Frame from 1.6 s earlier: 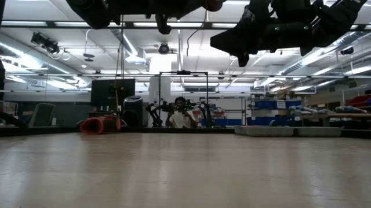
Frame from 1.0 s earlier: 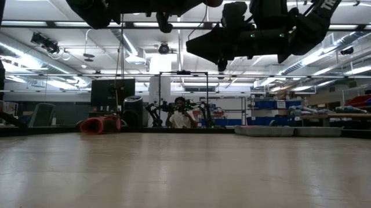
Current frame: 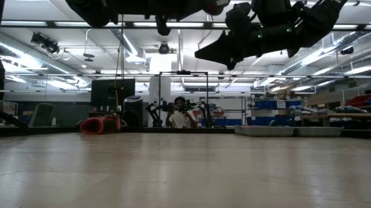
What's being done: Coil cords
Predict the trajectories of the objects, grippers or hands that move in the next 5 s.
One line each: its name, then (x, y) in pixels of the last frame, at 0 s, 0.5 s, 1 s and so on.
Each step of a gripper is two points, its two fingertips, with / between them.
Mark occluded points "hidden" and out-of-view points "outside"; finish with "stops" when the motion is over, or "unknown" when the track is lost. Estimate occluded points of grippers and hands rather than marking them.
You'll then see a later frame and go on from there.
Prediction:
black wire spool: (216, 2) (211, 13) (207, 24) (202, 34) (202, 38) (209, 33) (212, 24) (211, 15) (212, 12) (214, 4) (215, 2)
thin red cord: (210, 30) (217, 27) (225, 23) (218, 24) (211, 22) (205, 25) (200, 26) (193, 30) (188, 36) (192, 30) (198, 29)
robot's left gripper: (206, 1)/(206, 1) (199, 11)/(199, 11) (199, 24)/(199, 24) (195, 36)/(195, 36) (194, 38)/(194, 38) (201, 36)/(201, 36) (204, 23)/(204, 23) (203, 16)/(203, 16) (202, 11)/(202, 11) (205, 1)/(205, 1) outside
robot's right gripper: (195, 55)/(196, 55) (221, 49)/(221, 49) (229, 34)/(229, 34) (224, 20)/(224, 20) (212, 16)/(212, 16) (200, 20)/(200, 20) (199, 25)/(199, 25) (201, 32)/(203, 34) (204, 47)/(205, 48) (194, 53)/(195, 55) (191, 44)/(192, 47)

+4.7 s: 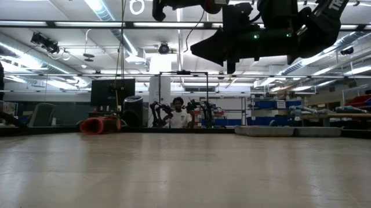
black wire spool: (214, 1) (215, 2) (216, 3) (213, 5) (207, 15) (209, 23) (211, 21) (211, 15) (212, 10) (212, 9) (216, 0)
thin red cord: (194, 28) (201, 30) (209, 33) (219, 33) (229, 21) (221, 13) (211, 15) (205, 20) (210, 17) stops
robot's left gripper: outside outside outside (203, 4)/(203, 4) (201, 12)/(201, 12) (201, 26)/(201, 26) (200, 23)/(200, 23) (203, 14)/(203, 14) (205, 7)/(205, 7) (206, 7)/(206, 7) outside
robot's right gripper: (192, 50)/(193, 53) (188, 38)/(189, 41) (189, 48)/(189, 48) (217, 47)/(217, 47) (239, 28)/(239, 28) (226, 8)/(226, 8) (208, 2)/(208, 2) (202, 7)/(202, 7) (202, 9)/(203, 10) (202, 11)/(203, 12) (208, 36)/(209, 37)

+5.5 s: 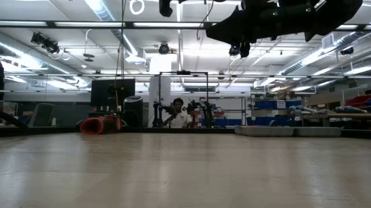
thin red cord: (205, 17) (207, 13) (206, 15) (206, 16) (203, 14) (201, 12) (200, 9) (199, 8) (199, 10) stops
robot's right gripper: (207, 32)/(208, 35) (203, 29)/(204, 33) (194, 39)/(194, 43) (200, 43)/(199, 46) (205, 57)/(205, 57) (213, 21)/(213, 18) (196, 24)/(197, 27) (196, 18)/(196, 21) (207, 23)/(207, 26) (200, 24)/(199, 27) (200, 23)/(199, 26)

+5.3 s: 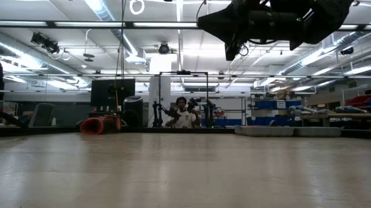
black wire spool: hidden hidden (213, 9) (200, 36) (196, 44) (197, 43) (199, 34) (204, 19) (205, 14) (205, 9) (205, 8)
thin red cord: (199, 10) (196, 10) (193, 37) (187, 61) (185, 65) (185, 65) (187, 61) (192, 50) (192, 47) (193, 42) (193, 42)
robot's left gripper: outside outside outside (193, 38)/(193, 38) (190, 47)/(190, 47) (191, 46)/(191, 46) (193, 38)/(193, 38) (197, 25)/(197, 25) (198, 19)/(198, 19) (199, 12)/(199, 12) (198, 12)/(198, 12)
robot's right gripper: (200, 21)/(199, 24) (198, 23)/(197, 27) (195, 40)/(195, 42) (210, 77)/(210, 78) (209, 75)/(209, 76) (212, 80)/(212, 81) (206, 68)/(207, 70) (194, 69)/(195, 72) (192, 61)/(193, 64) (190, 57)/(190, 60) (190, 58)/(190, 60)

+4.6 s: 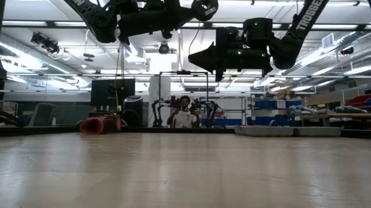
black wire spool: (205, 8) (205, 8) (205, 10) (205, 25) (205, 48) (204, 55) (203, 59) (206, 56) (208, 52) (209, 47) (206, 53)
thin red cord: (193, 41) (193, 42) (195, 44) (207, 54) (219, 59) (219, 53) (211, 49) (203, 43) (204, 39) (206, 36) (207, 39)
robot's left gripper: (198, 12)/(198, 12) (198, 12)/(198, 12) (198, 12)/(198, 12) (199, 28)/(199, 28) (198, 51)/(198, 51) (197, 59)/(197, 59) (195, 65)/(195, 65) (199, 59)/(199, 59) (202, 52)/(202, 52) (202, 49)/(202, 49) (199, 53)/(199, 53)
robot's right gripper: (190, 57)/(190, 60) (190, 58)/(190, 60) (190, 65)/(190, 65) (207, 71)/(207, 71) (221, 65)/(221, 65) (224, 59)/(224, 59) (212, 47)/(212, 47) (196, 41)/(196, 41) (195, 38)/(195, 38) (195, 37)/(194, 37) (196, 43)/(197, 43)

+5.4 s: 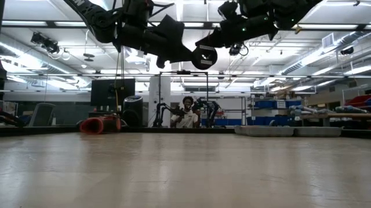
black wire spool: (205, 57) (203, 60) (202, 53) (201, 39) (202, 35) (201, 40) (201, 36) (201, 32) (200, 28) (194, 21) (201, 9)
thin red cord: (209, 37) (206, 39) (209, 34) (200, 35) (198, 38) (195, 45) (192, 49) (190, 54) (187, 56) (182, 50) (188, 42)
robot's left gripper: (198, 57)/(198, 57) (196, 60)/(196, 60) (195, 54)/(195, 54) (196, 40)/(196, 40) (195, 37)/(195, 37) (193, 44)/(193, 44) (193, 45)/(193, 45) (193, 41)/(193, 41) (195, 32)/(195, 32) (187, 25)/(187, 25) (194, 11)/(194, 11)
robot's right gripper: (197, 44)/(197, 44) (195, 40)/(195, 40) (193, 35)/(194, 35) (191, 25)/(191, 26) (190, 22)/(190, 23) (195, 37)/(194, 38) (205, 61)/(204, 62) (213, 67)/(214, 68) (197, 66)/(197, 67) (193, 59)/(194, 61) (191, 55)/(192, 58)

